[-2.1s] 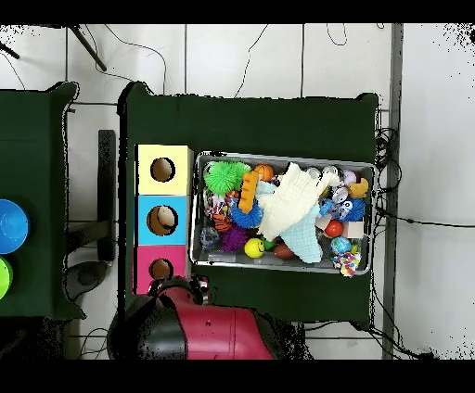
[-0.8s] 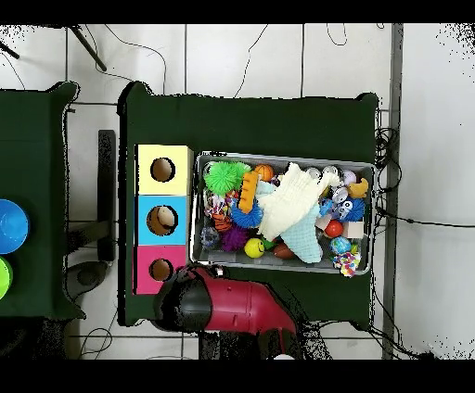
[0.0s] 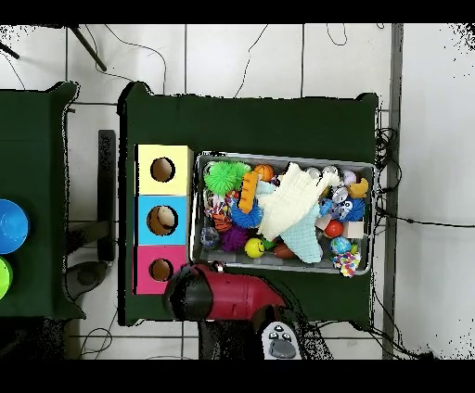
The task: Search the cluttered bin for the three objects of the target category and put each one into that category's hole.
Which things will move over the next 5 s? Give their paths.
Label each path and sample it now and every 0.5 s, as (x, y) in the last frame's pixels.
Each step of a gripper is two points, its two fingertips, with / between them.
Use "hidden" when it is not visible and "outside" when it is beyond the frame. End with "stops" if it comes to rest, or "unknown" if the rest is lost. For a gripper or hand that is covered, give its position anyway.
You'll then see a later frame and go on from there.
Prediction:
gripper: (199, 266)/(214, 264) (199, 268)/(214, 266) (201, 256)/(216, 255) (204, 240)/(219, 238) (205, 222)/(220, 220) (204, 215)/(218, 213) (197, 215)/(211, 212) (199, 214)/(213, 212) (201, 215)/(215, 213) (203, 215)/(217, 213) (209, 214)/(223, 212)

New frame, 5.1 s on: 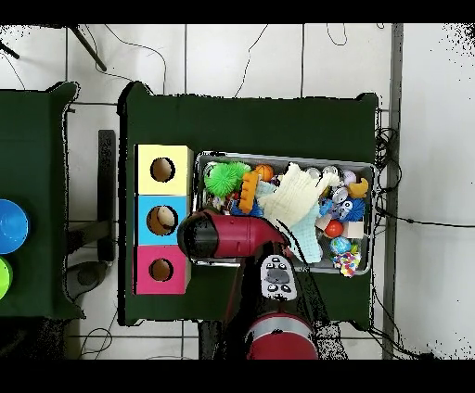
blue spiky ball: (246, 214) (246, 214) (246, 214) (245, 215) (245, 215) (245, 215) (243, 215) (238, 216) stops
gripper: (209, 214)/(223, 212) (208, 215)/(222, 213) (207, 217)/(221, 215) (207, 217)/(221, 215) (207, 217)/(221, 215) (207, 217)/(221, 215) (213, 217)/(213, 217) (212, 218)/(212, 218) (215, 211)/(215, 211) (220, 208)/(220, 208) (221, 210)/(221, 210)

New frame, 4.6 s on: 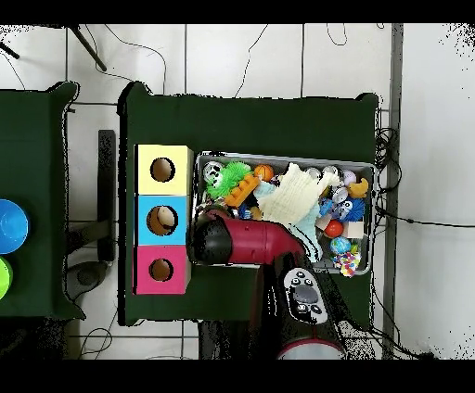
multicolored polka-dot cloth: (218, 208) (219, 207) (221, 209) (221, 210) (215, 211) (207, 213) (188, 210) (162, 196) (148, 183) (155, 178) (159, 176)
gripper: (220, 208)/(220, 208) (222, 210)/(222, 210) (224, 217)/(224, 217) (220, 220)/(220, 220) (215, 224)/(215, 224) (205, 227)/(205, 227) (182, 223)/(182, 223) (154, 207)/(154, 207) (141, 196)/(141, 196) (153, 193)/(153, 193) (158, 189)/(158, 189)

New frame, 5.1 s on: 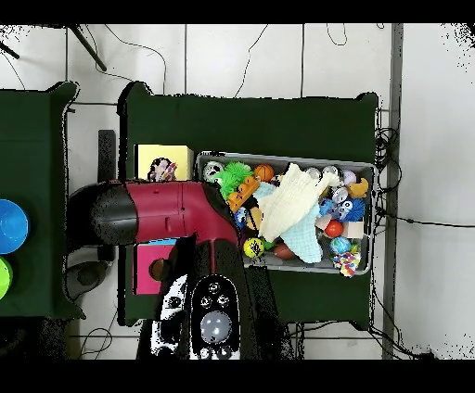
multicolored polka-dot cloth: (160, 176) (152, 172) (151, 170) (154, 164) (153, 162) (151, 167) (149, 170) (149, 171) (150, 166) (156, 165) (156, 164)
gripper: (157, 189)/(157, 189) (145, 186)/(145, 186) (146, 182)/(146, 182) (157, 172)/(157, 172) (166, 170)/(166, 170) (168, 177)/(168, 177) (166, 181)/(166, 181) (166, 181)/(166, 181) (166, 173)/(166, 173) (169, 169)/(169, 169) (171, 168)/(171, 168)

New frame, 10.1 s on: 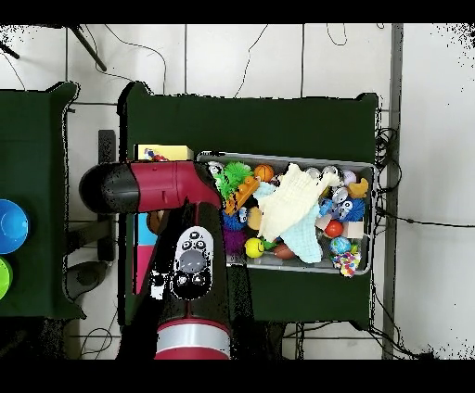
gripper: (163, 169)/(163, 169) (163, 169)/(163, 169) (159, 174)/(159, 174) (157, 175)/(157, 175) (157, 174)/(157, 174) (156, 176)/(156, 176) (151, 179)/(151, 179) (145, 181)/(145, 181) (144, 181)/(146, 181) (137, 182)/(153, 180) (137, 181)/(153, 179)

